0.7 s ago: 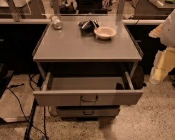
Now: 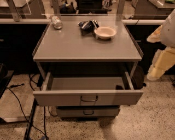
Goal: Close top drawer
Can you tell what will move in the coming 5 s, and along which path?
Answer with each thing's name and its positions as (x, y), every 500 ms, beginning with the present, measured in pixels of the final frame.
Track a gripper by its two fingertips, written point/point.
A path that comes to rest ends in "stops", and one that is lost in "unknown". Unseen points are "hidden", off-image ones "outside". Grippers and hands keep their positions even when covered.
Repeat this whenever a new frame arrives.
robot gripper with yellow fingers: (148, 40)/(151, 78) (144, 53)/(145, 69) (140, 66)/(140, 72) (135, 80)/(135, 84) (133, 85)/(134, 88) (132, 94)/(132, 97) (130, 98)/(130, 102) (128, 101)/(128, 104) (126, 100)/(126, 103) (124, 96)/(124, 99) (122, 92)/(122, 95)

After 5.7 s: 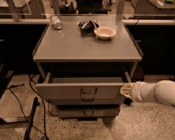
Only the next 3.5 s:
gray drawer with metal handle: (88, 83) (88, 81) (88, 77) (88, 76) (88, 75) stops
robot gripper with yellow fingers: (121, 89)/(121, 92) (118, 87)/(118, 90) (114, 87)/(114, 89) (110, 87)/(111, 89) (108, 86)/(108, 88) (107, 84)/(107, 86) (108, 83)/(108, 86) (109, 84)/(109, 86)

